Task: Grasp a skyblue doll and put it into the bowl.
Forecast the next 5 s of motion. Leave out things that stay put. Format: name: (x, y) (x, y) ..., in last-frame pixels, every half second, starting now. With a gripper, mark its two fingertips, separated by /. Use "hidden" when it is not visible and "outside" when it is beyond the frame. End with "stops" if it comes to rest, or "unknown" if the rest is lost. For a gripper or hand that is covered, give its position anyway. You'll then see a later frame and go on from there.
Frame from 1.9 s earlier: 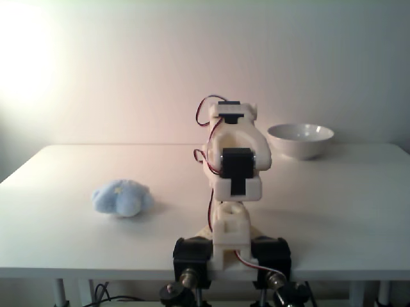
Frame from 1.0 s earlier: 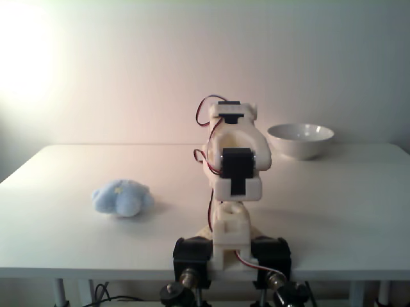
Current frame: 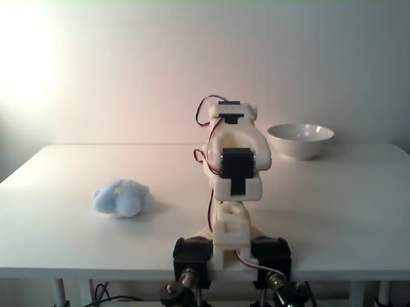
white robot gripper: (218, 185)/(225, 185) (214, 185)/(228, 185) (198, 181)/(238, 181) (198, 144)/(246, 147) (199, 116)/(247, 120) (165, 95)/(214, 102) (118, 110)/(166, 114) (92, 141)/(138, 139) (98, 172)/(144, 167) (112, 186)/(161, 181) (106, 185)/(162, 186)

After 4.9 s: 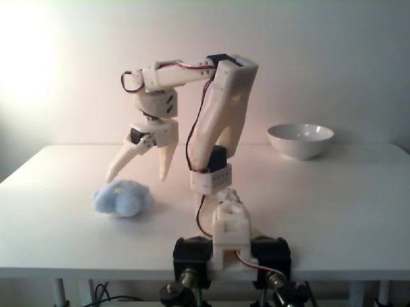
sky-blue plush doll: (123, 198) (121, 199) (119, 200) (129, 197) (131, 195) (145, 178) (168, 151) (190, 124) (224, 100) (262, 88) (284, 91)
white robot gripper: (108, 182)/(162, 182) (97, 198)/(161, 203) (90, 203)/(156, 208) (106, 216)/(151, 209) (120, 210)/(147, 207) (138, 190)/(158, 189) (159, 161)/(178, 160) (181, 131)/(197, 132) (218, 108)/(232, 109) (257, 98)/(270, 99) (277, 100)/(290, 101)

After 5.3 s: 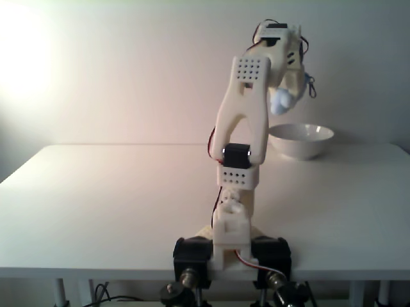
sky-blue plush doll: (288, 93) (307, 92) (316, 83) (321, 82) (317, 81) (310, 85) (303, 101) (299, 137) stops
white robot gripper: (283, 101)/(295, 102) (302, 98)/(315, 100) (312, 85)/(324, 87) (316, 83)/(328, 85) (312, 81)/(324, 84) (304, 79)/(320, 83) (295, 80)/(318, 84) (288, 78)/(318, 84) (286, 77)/(317, 83) (266, 67)/(298, 71) (236, 41)/(269, 45)

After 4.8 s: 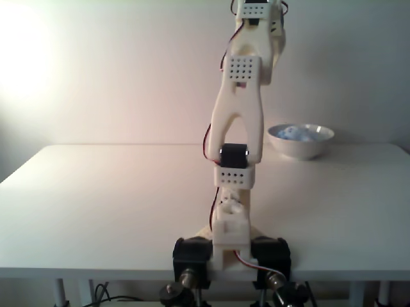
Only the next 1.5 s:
white robot gripper: (245, 54)/(278, 58) (222, 21)/(256, 26) (212, 13)/(239, 18) (219, 44)/(231, 46)

